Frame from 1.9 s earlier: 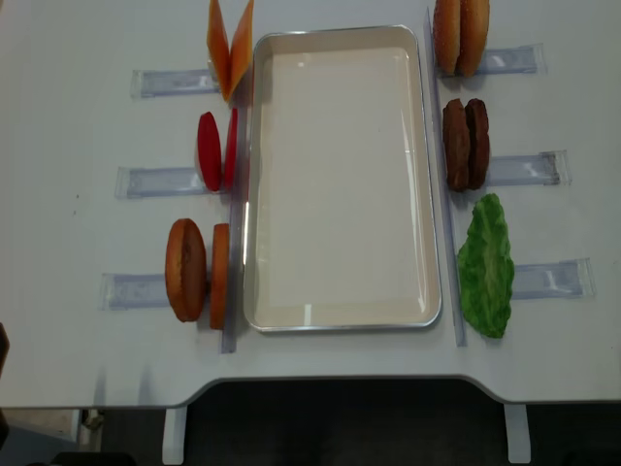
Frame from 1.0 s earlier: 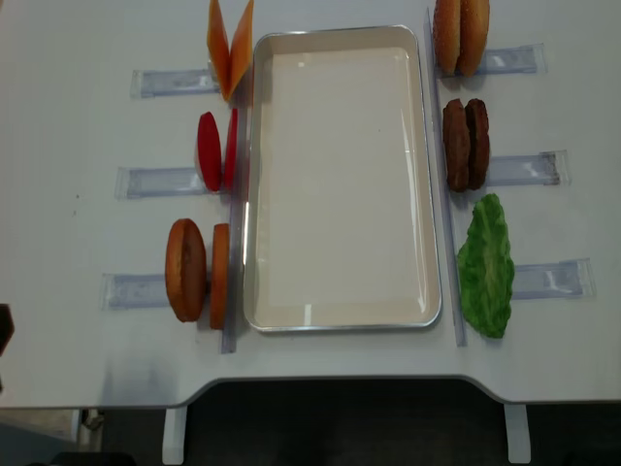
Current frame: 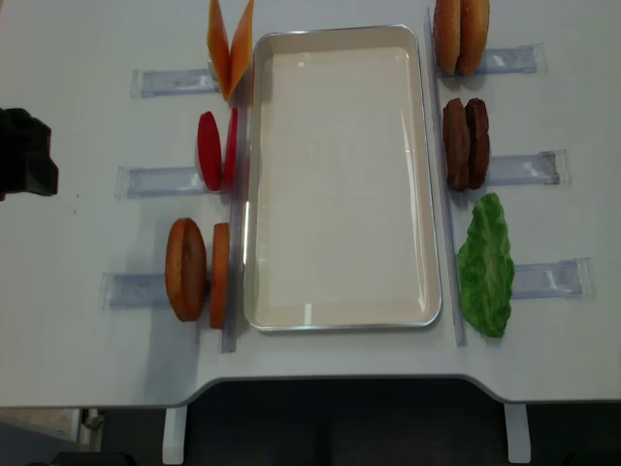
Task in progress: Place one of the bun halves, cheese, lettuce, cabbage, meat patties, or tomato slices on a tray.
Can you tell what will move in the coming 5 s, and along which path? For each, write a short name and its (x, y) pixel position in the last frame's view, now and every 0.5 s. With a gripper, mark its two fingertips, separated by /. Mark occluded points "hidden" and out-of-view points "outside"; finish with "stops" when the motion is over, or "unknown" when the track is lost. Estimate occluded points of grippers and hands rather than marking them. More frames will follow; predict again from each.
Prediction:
black gripper: (0, 199)/(53, 193) (11, 195)/(65, 189) (61, 203)/(115, 200) (130, 237)/(184, 237) (171, 254)/(224, 257) (187, 257)/(237, 261) (198, 265)/(246, 271) (203, 273)/(245, 279) (204, 279)/(239, 285) (201, 281)/(227, 286) (199, 279)/(219, 283)

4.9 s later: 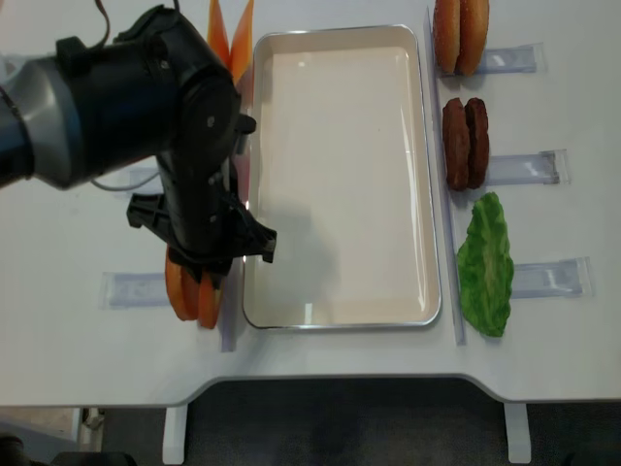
bun half with pale cut face: (210, 277) (223, 252) (237, 228) (270, 200) (313, 201) (340, 209) (349, 216) (349, 219) (347, 221) (340, 231) (336, 236)
black gripper: (198, 282)/(217, 287) (207, 260)/(226, 262) (217, 237)/(234, 237) (247, 215)/(263, 212) (290, 221)/(305, 216) (319, 229)/(332, 222) (328, 235)/(341, 228) (328, 237)/(341, 230) (320, 241)/(339, 232) (305, 253)/(336, 240) (289, 248)/(326, 236)

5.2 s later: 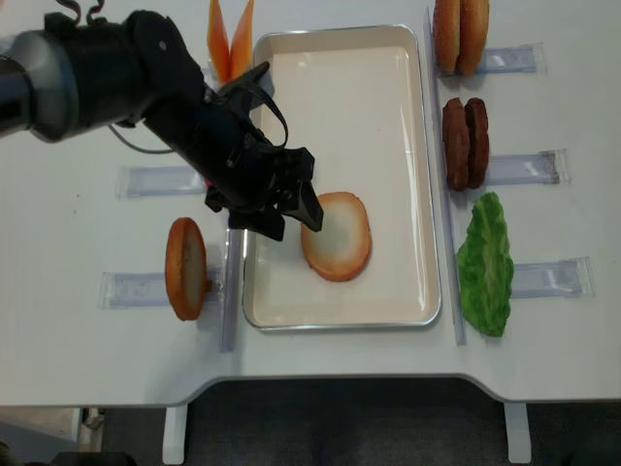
black gripper: (281, 239)/(320, 229) (194, 210)/(241, 216) (147, 180)/(199, 189) (56, 141)/(105, 144) (0, 183)/(36, 180) (0, 255)/(32, 247) (0, 289)/(31, 282) (0, 323)/(30, 317) (0, 332)/(30, 327) stops

